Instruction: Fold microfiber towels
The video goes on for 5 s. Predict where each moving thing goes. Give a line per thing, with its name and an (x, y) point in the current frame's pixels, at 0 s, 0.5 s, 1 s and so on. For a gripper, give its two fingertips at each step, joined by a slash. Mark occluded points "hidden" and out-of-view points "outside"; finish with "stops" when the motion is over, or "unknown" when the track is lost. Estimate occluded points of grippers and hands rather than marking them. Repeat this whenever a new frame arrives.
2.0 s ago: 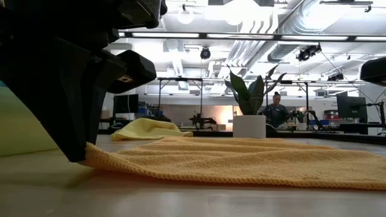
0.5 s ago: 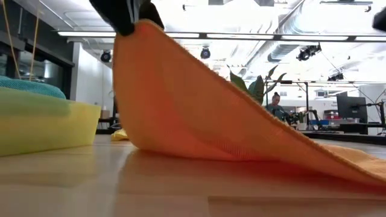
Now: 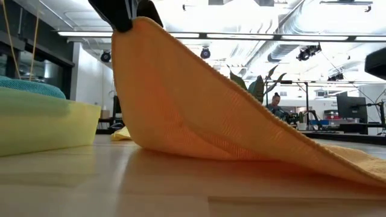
orange microfiber towel: (211, 119) (211, 119) (212, 120) (213, 120) (216, 117) (227, 106) (238, 94) (240, 95) (231, 114) (226, 125) (224, 124)
robot's left gripper: (153, 44)/(153, 44) (153, 44)/(153, 44) (153, 44)/(153, 44) (153, 44)/(153, 44) (155, 43)/(155, 43) (155, 43)/(155, 43) (157, 17)/(157, 17) (181, 38)/(181, 38) (182, 59)/(182, 59) (173, 82)/(173, 82) (166, 81)/(166, 81)
robot's right gripper: outside outside outside outside outside outside outside (327, 27)/(327, 27) (298, 70)/(298, 70) (295, 94)/(295, 94) (289, 97)/(289, 97)

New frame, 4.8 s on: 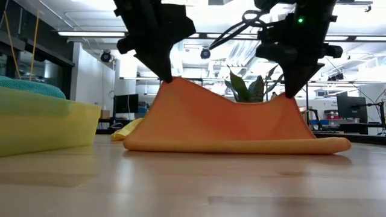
orange microfiber towel: (224, 124) (223, 123) (228, 132) (227, 133) (229, 140) (233, 143) stops
robot's left gripper: (170, 82)/(171, 82) (167, 83)/(167, 83) (164, 107)/(165, 107) (166, 100)/(167, 100) (165, 98)/(168, 101) (162, 97)/(167, 102) (161, 80)/(162, 80) (171, 44)/(171, 44) (170, 46)/(170, 46) (169, 48)/(169, 48) (137, 108)/(137, 108)
robot's right gripper: (290, 97)/(290, 97) (290, 98)/(290, 98) (292, 98)/(292, 98) (291, 99)/(293, 98) (284, 99)/(294, 98) (282, 99)/(295, 98) (344, 123)/(344, 123) (310, 136)/(310, 136) (281, 127)/(281, 127) (282, 128)/(282, 128) (287, 115)/(287, 115)

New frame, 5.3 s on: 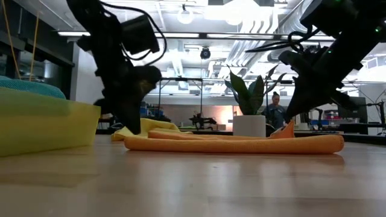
orange microfiber towel: (234, 143) (234, 143) (233, 143) (233, 143) (233, 144) (233, 144) (233, 144) (233, 144) (235, 144) (238, 144) (255, 144)
robot's left gripper: (142, 131)/(142, 131) (162, 129)/(162, 129) (174, 107)/(174, 107) (183, 89)/(183, 89) (181, 108)/(181, 108) (182, 93)/(182, 93) outside outside outside outside outside
robot's right gripper: (287, 115)/(287, 115) (287, 115)/(287, 115) (283, 112)/(283, 112) (295, 143)/(295, 143) (273, 134)/(273, 134) (265, 115)/(265, 115) (257, 32)/(257, 32) (276, 62)/(281, 66) (293, 124)/(315, 123) (290, 147)/(309, 144) (306, 150)/(314, 150)

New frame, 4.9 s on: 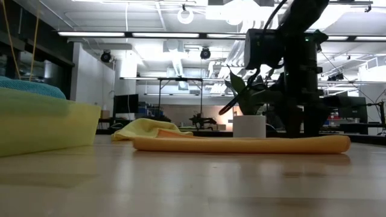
orange microfiber towel: (241, 144) (309, 143) (332, 129) (314, 129) (300, 136) (296, 136) (296, 139) (296, 139) (294, 135) (293, 135) (293, 138)
robot's right gripper: (303, 154)/(315, 153) (353, 138)/(354, 138) (354, 106)/(354, 106) (300, 92)/(300, 92) (271, 116)/(271, 116) (243, 95)/(258, 106) (284, 83)/(300, 92) (299, 128)/(300, 129) (285, 126)/(285, 126) (294, 116)/(294, 116) (273, 86)/(274, 86)

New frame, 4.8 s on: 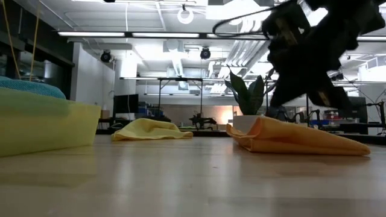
orange microfiber towel: (293, 138) (293, 139) (293, 139) (288, 127) (278, 98) (267, 65) (257, 27) (254, 13) (265, 8) (258, 4) (224, 2)
robot's right gripper: (275, 107)/(275, 107) (309, 105)/(318, 111) (313, 133)/(335, 144) (309, 146)/(328, 155) (310, 121)/(311, 121) (266, 12)/(266, 12) outside outside outside outside outside

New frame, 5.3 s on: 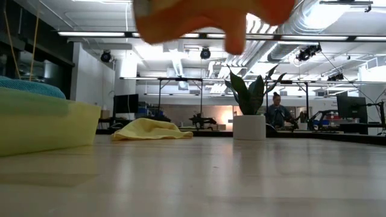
orange microfiber towel: (211, 6) (80, 15) hidden (30, 3) (18, 51) (22, 77) (25, 82) (29, 79) (25, 83) (25, 83) (26, 94)
robot's left gripper: outside outside outside outside outside (3, 50)/(3, 50) (15, 78)/(14, 76) (66, 66)/(60, 59) (85, 51)/(83, 45) (43, 72)/(43, 72) (28, 120)/(28, 120)
robot's right gripper: outside outside (248, 2)/(247, 15) (247, 4)/(246, 16) (246, 4)/(246, 17) (244, 7)/(245, 18) (244, 8)/(244, 19) (244, 8)/(244, 19) (243, 9)/(244, 19) stops

